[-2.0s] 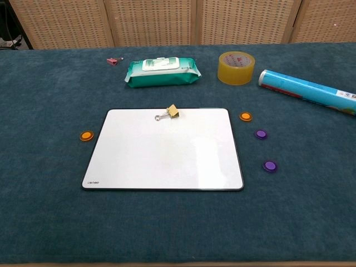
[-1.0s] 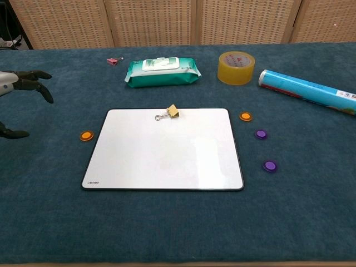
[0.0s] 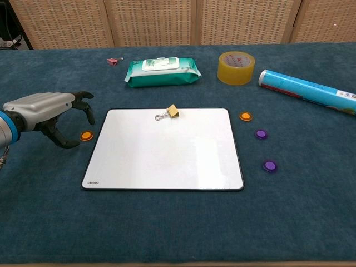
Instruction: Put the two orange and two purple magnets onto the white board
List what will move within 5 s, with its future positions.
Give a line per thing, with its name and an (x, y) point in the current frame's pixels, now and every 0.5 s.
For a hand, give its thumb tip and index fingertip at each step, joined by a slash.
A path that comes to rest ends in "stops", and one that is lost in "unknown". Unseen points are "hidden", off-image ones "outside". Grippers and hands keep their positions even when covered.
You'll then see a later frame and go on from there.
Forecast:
orange round magnet: (86, 136) (86, 136) (86, 136) (83, 135) (90, 122) (111, 121) (125, 125) (128, 127) stops
left robot hand: (79, 143)/(92, 124) (85, 143)/(96, 127) (87, 144)/(94, 132) (83, 143)/(90, 132) (90, 130)/(97, 118) (112, 129)/(118, 118) (126, 131)/(136, 109) (114, 125)/(130, 84) (30, 101)/(45, 41) outside outside
right robot hand: outside outside outside outside outside outside outside outside outside (303, 117)/(269, 70) (260, 119)/(235, 85)

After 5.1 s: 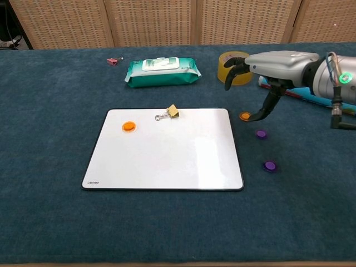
orange round magnet: (246, 116) (246, 116) (246, 116) (246, 116) (246, 116) (245, 116) (249, 116) (223, 109) (188, 114) (171, 122) (166, 125)
right robot hand: (249, 120)/(227, 89) (253, 119)/(239, 100) (251, 121)/(238, 103) (248, 122)/(239, 108) (246, 122)/(239, 111) (245, 122)/(239, 113) (248, 121)/(243, 113) (222, 116)/(216, 107) (186, 122)/(181, 112) (170, 129)/(165, 119) (165, 132)/(160, 123)

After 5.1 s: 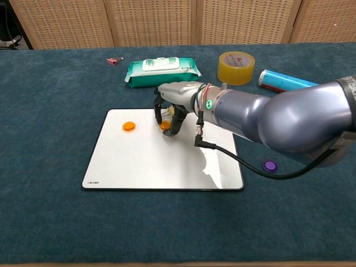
purple round magnet: hidden hidden (261, 134) (261, 134) (261, 134) (261, 134) (261, 134) (261, 134) (261, 135) (256, 132) (228, 131)
right robot hand: (164, 132)/(160, 123) (168, 131)/(162, 121) (174, 119)/(166, 107) (208, 118)/(196, 100) (257, 132)/(239, 107) (265, 141)/(251, 121) (268, 143)/(258, 126) (264, 144)/(257, 128) (262, 142)/(259, 131) (256, 140)/(253, 128) (229, 140)/(225, 126)

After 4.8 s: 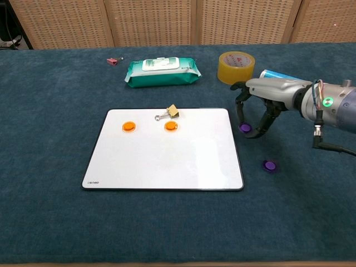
purple round magnet: (245, 128) (194, 138) (169, 144) (165, 154) stops
right robot hand: (246, 136)/(242, 123) (195, 147)/(190, 132) (169, 152)/(166, 137) (167, 156)/(160, 140) (174, 129)/(162, 128) (243, 136)/(219, 119) (260, 171)/(238, 145) (269, 175)/(249, 151) (274, 177)/(259, 157) (274, 173)/(266, 159) (270, 171)/(262, 158)

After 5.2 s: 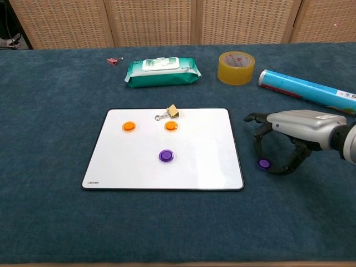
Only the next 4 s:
purple round magnet: (264, 164) (222, 150) (172, 145) (137, 150) (122, 155) stops
right robot hand: (269, 171)/(261, 158) (226, 158)/(218, 144) (176, 152)/(169, 138) (140, 158)/(135, 144) (124, 161)/(120, 148) (123, 154)/(116, 145) (129, 134)/(120, 129) (154, 110)/(142, 98) (241, 88)/(218, 24)

